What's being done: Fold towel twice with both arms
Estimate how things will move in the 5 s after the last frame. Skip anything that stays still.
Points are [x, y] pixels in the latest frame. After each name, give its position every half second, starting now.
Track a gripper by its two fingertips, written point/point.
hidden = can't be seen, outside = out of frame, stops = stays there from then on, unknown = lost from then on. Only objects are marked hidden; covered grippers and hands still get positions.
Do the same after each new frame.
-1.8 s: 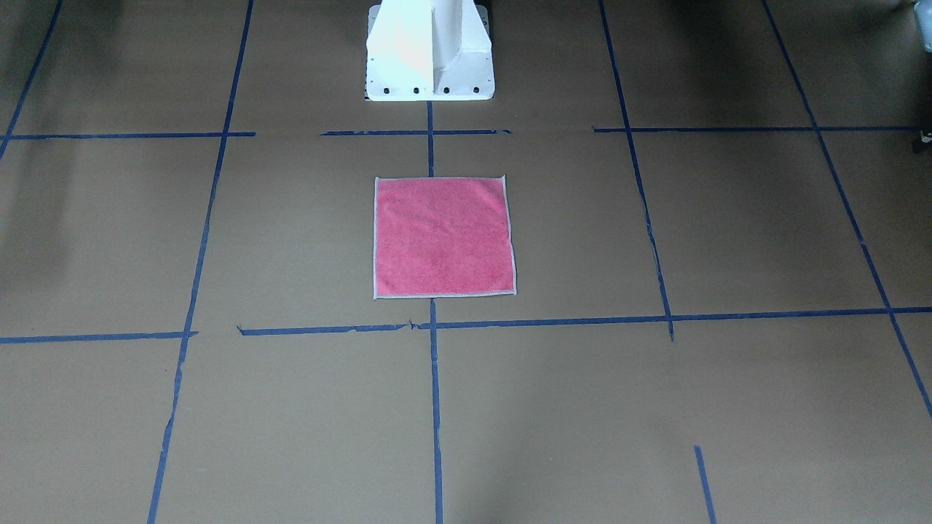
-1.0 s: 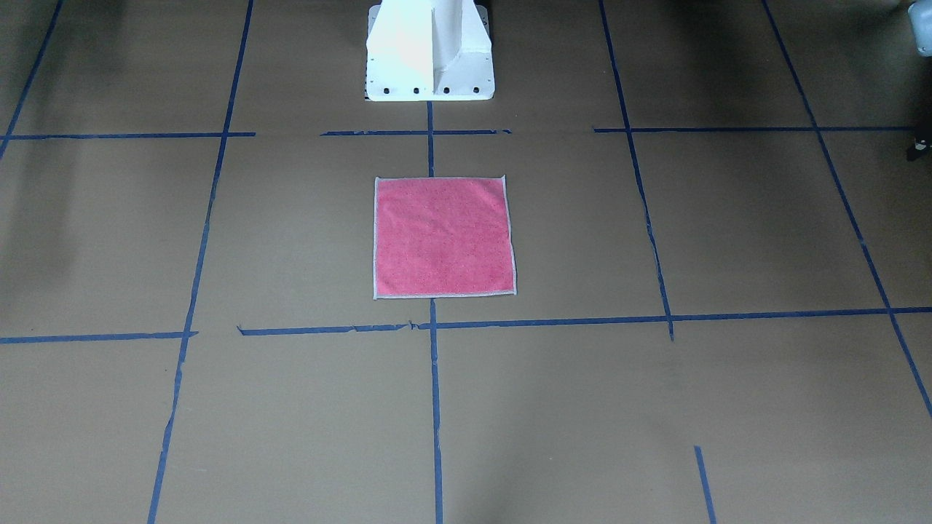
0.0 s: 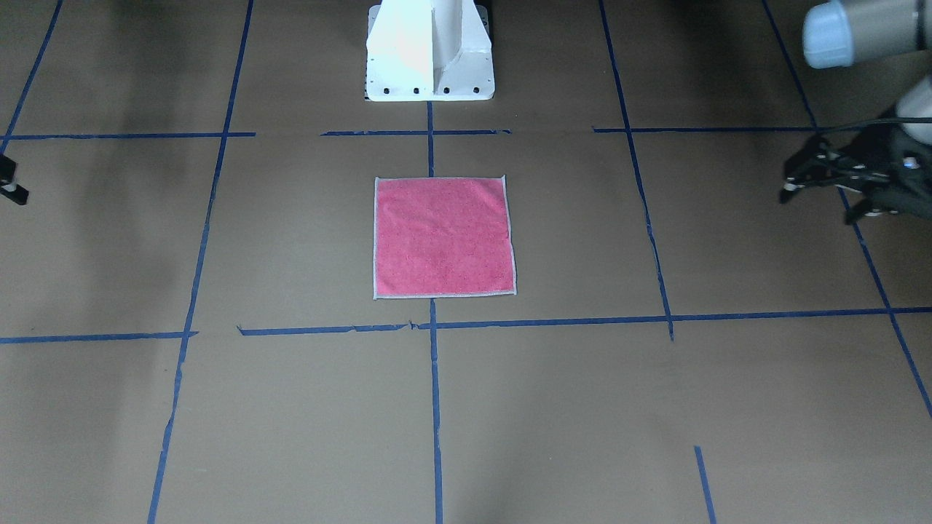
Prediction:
robot's left gripper: [847, 219]/[786, 199] [681, 194]/[625, 184] [573, 168]/[522, 167] [525, 171]/[481, 176] [514, 183]/[475, 190] [509, 187]/[477, 194] [504, 186]/[476, 192] [500, 187]/[482, 191] [501, 188]/[485, 191] [496, 189]/[492, 190] [495, 189]/[492, 189]
robot's right gripper: [18, 201]/outside [167, 196]/[108, 201] [298, 183]/[244, 182] [358, 172]/[309, 167] [372, 172]/[324, 166] stops

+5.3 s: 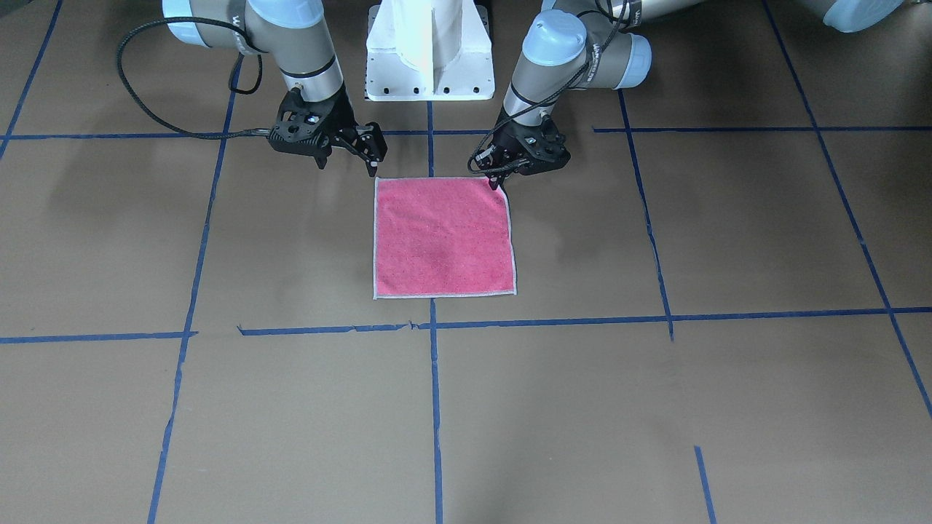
pink and grey towel: [444, 237] [444, 237] [444, 237] [444, 237] [444, 237] [445, 220] [446, 208] [447, 217] [449, 224] [449, 230] [448, 233]
robot's left gripper: [494, 189]/[493, 189] [494, 188]/[493, 188] [492, 187]/[492, 187] [492, 187]/[492, 187] [493, 187]/[493, 187] [488, 177]/[487, 177] [487, 136]/[486, 137] [496, 157]/[496, 158] [498, 186]/[497, 186] [512, 206]/[504, 209] [545, 235]/[507, 247]
robot's right gripper: [373, 174]/[326, 167] [382, 186]/[350, 176] [391, 193]/[368, 184] [393, 190]/[372, 182] [386, 187]/[380, 185] [384, 179]/[384, 179] [377, 150]/[377, 150] [376, 173]/[376, 173] [383, 203]/[383, 203] [386, 230]/[384, 229] [391, 276]/[361, 264]

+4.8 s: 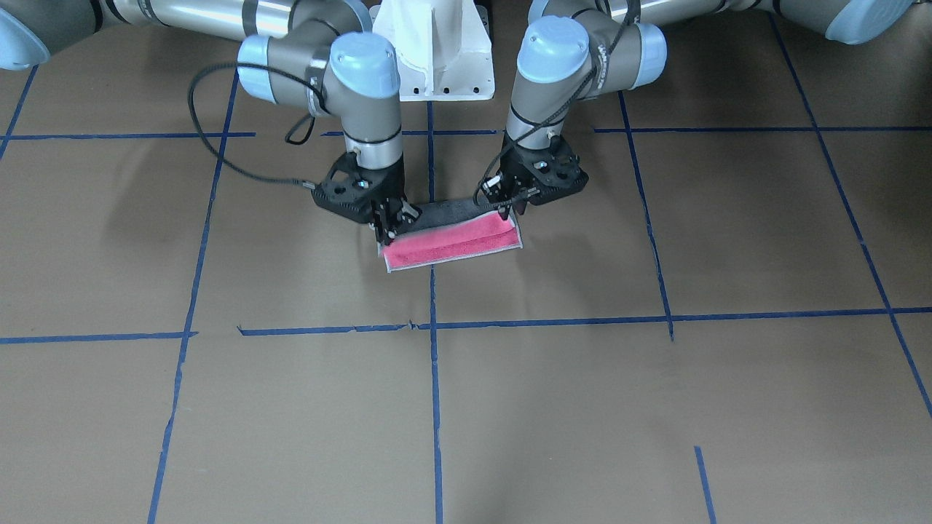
pink and grey towel: [449, 233] [448, 233] [447, 233] [447, 233] [447, 233] [448, 233] [439, 235] [426, 239] [413, 242] [406, 248] [399, 254]
robot's left gripper: [532, 229]/[505, 238] [546, 231]/[505, 243] [533, 215]/[489, 224] [525, 206]/[483, 214] [515, 198]/[480, 206] [510, 200]/[491, 204] [503, 199]/[498, 201] [473, 194]/[472, 194] [405, 209]/[404, 209] [367, 225]/[366, 225] [378, 240]/[359, 246]
robot's right gripper: [393, 263]/[374, 256] [393, 277]/[343, 260] [338, 266]/[282, 258] [235, 236]/[167, 239] [216, 231]/[147, 235] [215, 230]/[147, 234] [215, 229]/[147, 233] [214, 229]/[146, 234] [205, 230]/[137, 234] [182, 229]/[113, 236] [181, 227]/[111, 235]

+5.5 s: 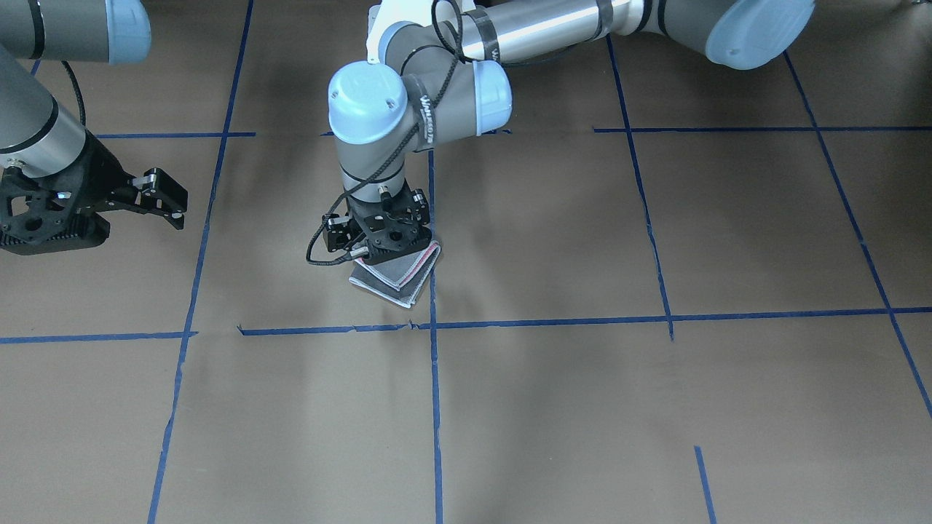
robot's left gripper: [408, 240]/[354, 255] [497, 253]/[441, 255] [656, 257]/[596, 246] [862, 246]/[796, 226] outside/[915, 179] outside/[929, 160] outside outside stops
robot's right gripper: [178, 224]/[109, 232] [93, 219]/[19, 233] outside outside outside stops

